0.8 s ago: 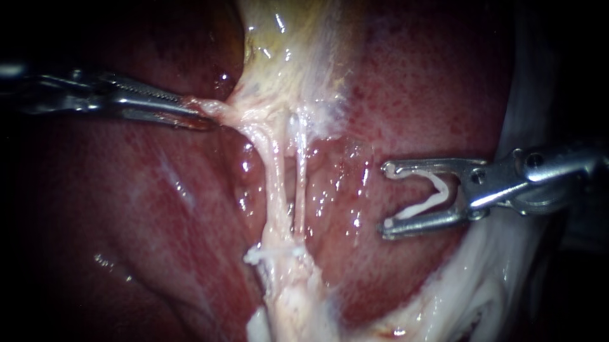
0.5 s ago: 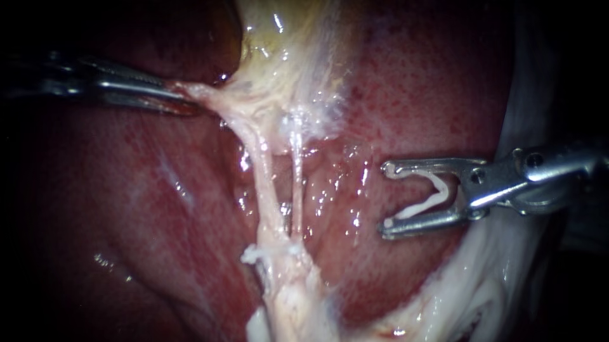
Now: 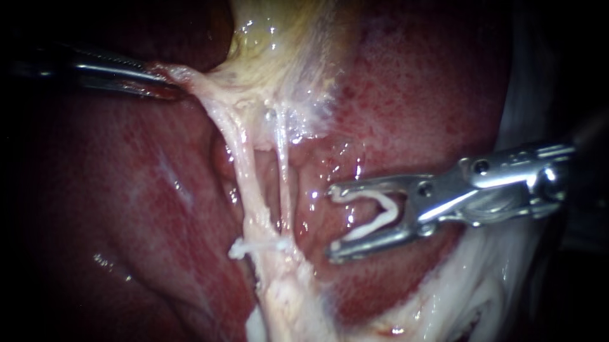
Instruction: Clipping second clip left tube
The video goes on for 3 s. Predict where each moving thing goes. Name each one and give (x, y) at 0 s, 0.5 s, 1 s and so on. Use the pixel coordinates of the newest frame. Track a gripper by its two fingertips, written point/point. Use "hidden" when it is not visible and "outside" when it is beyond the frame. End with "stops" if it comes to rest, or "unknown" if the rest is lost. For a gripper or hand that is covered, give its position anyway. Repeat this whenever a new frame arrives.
white surgical clip: (366, 218) (312, 235) (307, 230) (288, 233) (260, 241) (247, 246) (243, 251)
right gripper: (330, 192)/(329, 253) (281, 217)/(277, 271) (279, 213)/(273, 261) (261, 217)/(254, 262) (231, 227)/(226, 271) (215, 234)/(212, 278) (209, 245)/(210, 277)

